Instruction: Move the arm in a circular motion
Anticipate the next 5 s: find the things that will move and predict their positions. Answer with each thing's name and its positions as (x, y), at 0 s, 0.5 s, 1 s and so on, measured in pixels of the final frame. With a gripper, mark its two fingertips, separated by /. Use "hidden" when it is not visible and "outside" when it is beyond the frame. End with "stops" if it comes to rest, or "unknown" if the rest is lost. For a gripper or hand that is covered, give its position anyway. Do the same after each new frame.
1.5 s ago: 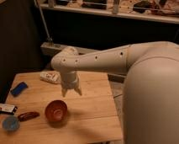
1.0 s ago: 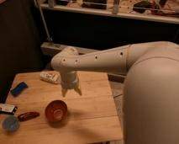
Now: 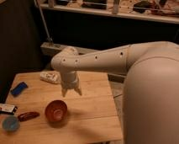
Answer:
robot's right gripper: (63, 96)/(81, 94) (65, 96)/(79, 94) (70, 95)/(74, 95) (70, 95)/(74, 95) (72, 96)/(75, 95) (82, 100)/(85, 101) (97, 97)/(101, 98) (114, 82)/(117, 83) (101, 62)/(104, 62) (75, 57)/(78, 57) (54, 62)/(56, 61)

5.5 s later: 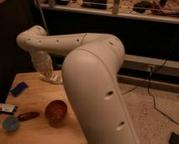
robot's right gripper: (47, 80)/(50, 78) (56, 99)/(60, 97) (82, 102)/(86, 102) (112, 95)/(116, 96) (116, 77)/(120, 77) (102, 63)/(105, 64) (76, 60)/(79, 59) (53, 70)/(55, 68) (55, 94)/(58, 92) (78, 111)/(82, 110) (117, 109)/(121, 110)

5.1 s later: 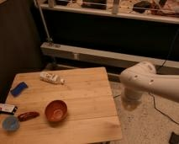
robot's right gripper: (127, 106)/(131, 107) (129, 75)/(132, 76) (94, 60)/(97, 60) (67, 60)/(70, 59) (46, 76)/(48, 73) (62, 106)/(65, 103) (96, 111)/(100, 109) (133, 96)/(137, 96) (115, 68)/(118, 68) (88, 61)/(91, 60) (64, 62)/(67, 61)

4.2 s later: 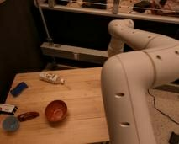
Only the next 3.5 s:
robot's right gripper: (105, 64)/(108, 64) (78, 60)/(81, 59) (56, 68)/(58, 66) (56, 103)/(59, 101) (77, 123)/(81, 122) (116, 109)/(120, 110) (140, 79)/(144, 80) (108, 66)/(110, 67)

